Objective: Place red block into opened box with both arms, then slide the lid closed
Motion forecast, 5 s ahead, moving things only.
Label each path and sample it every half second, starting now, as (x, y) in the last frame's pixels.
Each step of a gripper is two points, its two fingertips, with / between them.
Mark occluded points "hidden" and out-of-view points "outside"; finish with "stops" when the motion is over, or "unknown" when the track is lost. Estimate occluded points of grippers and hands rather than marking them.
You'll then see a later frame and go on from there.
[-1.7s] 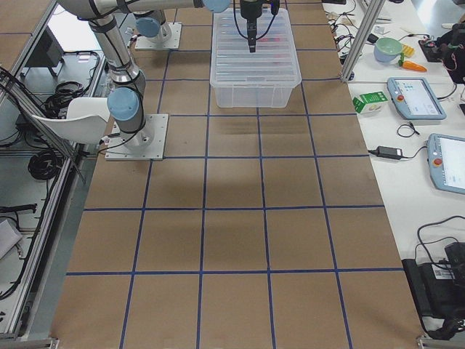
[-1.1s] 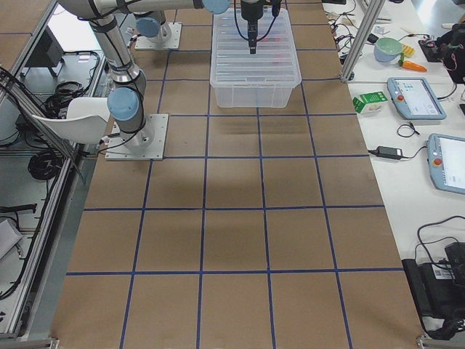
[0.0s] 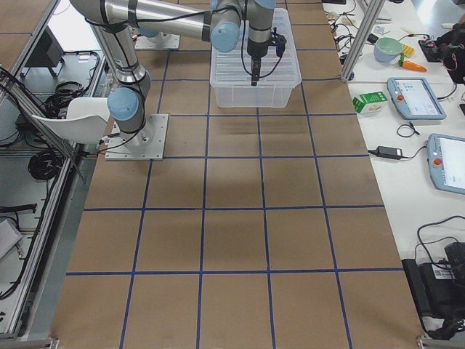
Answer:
clear plastic box lid: (254, 46) (254, 46) (254, 46) (254, 47) (255, 52) (255, 60) (255, 68) (255, 77) (255, 81) stops
robot's left gripper: outside outside outside outside (260, 1)/(257, 8) (259, 12)/(256, 18) (257, 17)/(254, 23) (257, 17)/(256, 20) (263, 2)/(262, 5) outside outside
robot's right gripper: (254, 73)/(254, 88) (253, 84)/(253, 98) (254, 81)/(255, 96) (256, 82)/(257, 96) (259, 92)/(261, 107) (259, 103)/(263, 118) (260, 113)/(263, 129) (258, 124)/(262, 141) (257, 126)/(262, 143) (257, 125)/(262, 142) (258, 102)/(262, 119)

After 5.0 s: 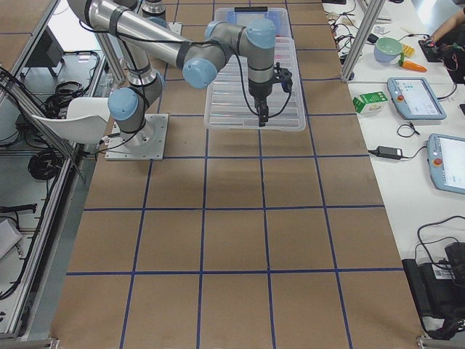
robot's left gripper: outside (252, 9)/(252, 13) (248, 22)/(248, 25) (247, 32)/(247, 36) (248, 38)/(248, 42) (246, 42)/(247, 46) (245, 45)/(245, 48) (247, 43)/(247, 49) (254, 28)/(255, 36) (255, 3)/(256, 11) outside
robot's right gripper: (258, 101)/(262, 119) (251, 77)/(254, 95) (258, 50)/(258, 67) (261, 44)/(261, 59) (261, 44)/(261, 58) (261, 44)/(261, 59) (261, 44)/(261, 59) (261, 44)/(261, 59) (264, 54)/(265, 70) (263, 83)/(267, 101) (257, 122)/(259, 143)

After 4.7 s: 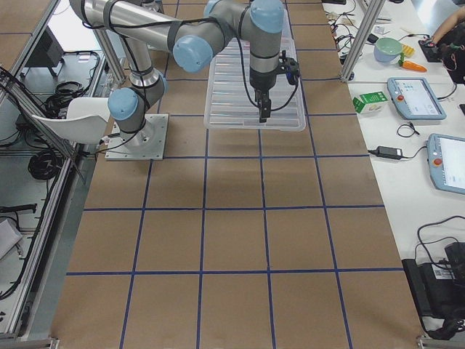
clear plastic box lid: (254, 82) (254, 82) (254, 82) (255, 77) (255, 68) (256, 59) (255, 54) (255, 49) stops
robot's left gripper: outside/(252, 2) outside outside outside stops
robot's right gripper: (259, 102)/(263, 121) (255, 135)/(258, 155) (254, 139)/(256, 159) (258, 127)/(260, 145) (261, 114)/(262, 131) (263, 100)/(263, 116) (264, 89)/(264, 105) (263, 84)/(264, 99) (267, 78)/(268, 93) (261, 53)/(261, 68) (255, 42)/(255, 57)

